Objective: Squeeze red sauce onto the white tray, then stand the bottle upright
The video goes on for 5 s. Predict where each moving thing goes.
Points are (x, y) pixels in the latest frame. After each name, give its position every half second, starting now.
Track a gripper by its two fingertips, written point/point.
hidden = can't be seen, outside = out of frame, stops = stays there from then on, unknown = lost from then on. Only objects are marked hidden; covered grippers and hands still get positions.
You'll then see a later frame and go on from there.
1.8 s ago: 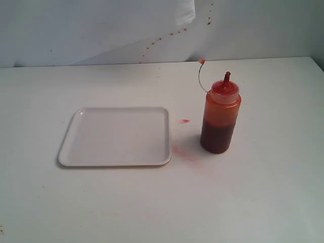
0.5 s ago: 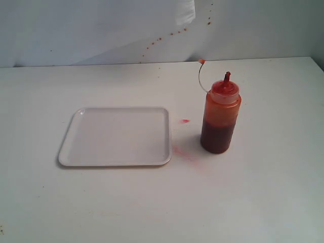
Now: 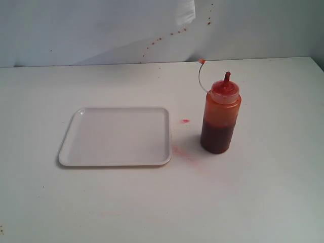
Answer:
red sauce squeeze bottle: (221, 117) (221, 117) (221, 117) (221, 117) (221, 117) (221, 117) (221, 117) (221, 117) (216, 116) stops
robot's right gripper: outside outside outside (311, 50)/(311, 50) (274, 91)/(274, 91) (248, 129)/(269, 117) (225, 134)/(245, 119) (213, 125)/(236, 113) (201, 116)/(225, 102) (194, 112)/(219, 96) (195, 111)/(219, 96)

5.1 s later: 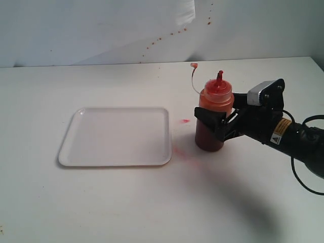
red sauce squeeze bottle: (214, 116) (214, 116) (214, 115) (215, 115) (206, 98) (149, 77) (148, 70) (142, 68) (130, 72) (134, 69) (139, 70)
robot's right gripper: (196, 111)/(220, 96) (197, 110)/(222, 95) (195, 106)/(220, 91) (196, 106)/(214, 94) (190, 86)/(207, 78) (143, 45)/(157, 56) (159, 27)/(154, 58) (154, 42)/(145, 74) (145, 47)/(135, 79) (148, 46)/(137, 77) (157, 44)/(144, 74)

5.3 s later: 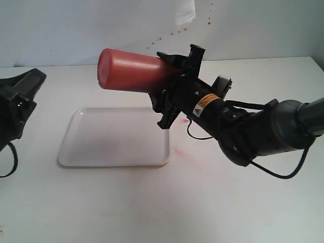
red sauce squeeze bottle: (143, 72) (150, 73) (138, 71) (115, 69) (89, 68) (71, 68) (72, 61) (72, 59) (69, 63) stops
robot's left gripper: (35, 100)/(43, 73) (56, 84)/(53, 50) (46, 82)/(42, 46) (40, 74)/(34, 38) (31, 76)/(23, 38) (24, 78)/(17, 40) (26, 77)/(21, 40) (36, 75)/(35, 37) (39, 81)/(40, 43) (39, 72)/(39, 42) (38, 72)/(38, 41)
robot's right gripper: (160, 54)/(149, 83) (168, 57)/(155, 85) (152, 42)/(143, 72) (129, 51)/(123, 81) (92, 40)/(89, 70) (86, 47)/(84, 77) (92, 36)/(85, 66) (90, 37)/(84, 67) (83, 39)/(79, 70) (82, 38)/(78, 69) (82, 36)/(78, 69)

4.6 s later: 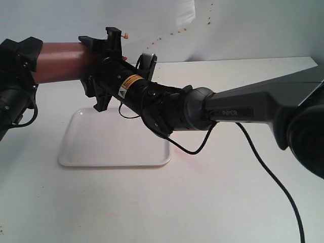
red sauce squeeze bottle: (69, 62) (69, 62) (68, 66) (67, 69) (66, 71) (67, 80) (74, 77) (83, 71) (85, 71) stops
robot's left gripper: (39, 72)/(39, 42) (37, 71)/(37, 41) (31, 65)/(35, 37) (28, 65)/(34, 38) (25, 63)/(30, 36) (26, 60)/(36, 35) (43, 36)/(62, 17) (66, 31)/(93, 25) (69, 29)/(97, 25) stops
robot's right gripper: (82, 38)/(78, 68) (82, 33)/(77, 70) (71, 34)/(73, 73) (72, 49)/(84, 84) (81, 91)/(103, 108) (105, 117)/(122, 127) (128, 94)/(141, 100) (121, 85)/(131, 66) (86, 89)/(106, 60) (71, 92)/(96, 65) (71, 87)/(98, 62)

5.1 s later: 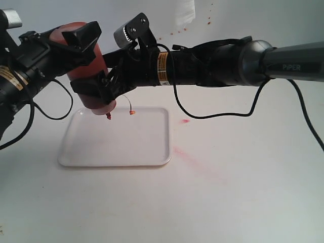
robot's right gripper: (71, 86)/(98, 61) (76, 82)/(94, 65) (76, 82)/(94, 65) (76, 83)/(94, 65) (72, 87)/(97, 62) (65, 95)/(93, 70) (72, 91)/(92, 73) (73, 91)/(93, 73) (70, 94)/(96, 70) (68, 95)/(98, 68) (70, 86)/(93, 69)

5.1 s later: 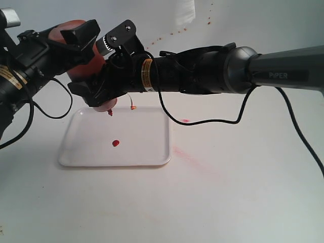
red sauce squeeze bottle: (87, 67) (87, 67) (87, 67) (87, 68) (87, 69) (87, 70) (88, 70) (89, 65) (94, 71) (106, 70) (100, 71)
robot's left gripper: (69, 28)/(98, 25) (69, 28)/(98, 25) (69, 28)/(98, 25) (69, 28)/(98, 25) (69, 28)/(98, 25) (69, 28)/(98, 25) (70, 30)/(99, 27) (69, 25)/(97, 21) (59, 13)/(100, 7) (32, 18)/(81, 14) (8, 13)/(59, 2)
robot's right gripper: (70, 86)/(93, 69) (71, 86)/(93, 69) (71, 88)/(93, 70) (72, 88)/(93, 70) (64, 93)/(95, 67) (70, 89)/(91, 72) (74, 92)/(93, 73) (74, 87)/(94, 68) (79, 90)/(98, 71) (99, 94)/(113, 69) (100, 90)/(105, 58)

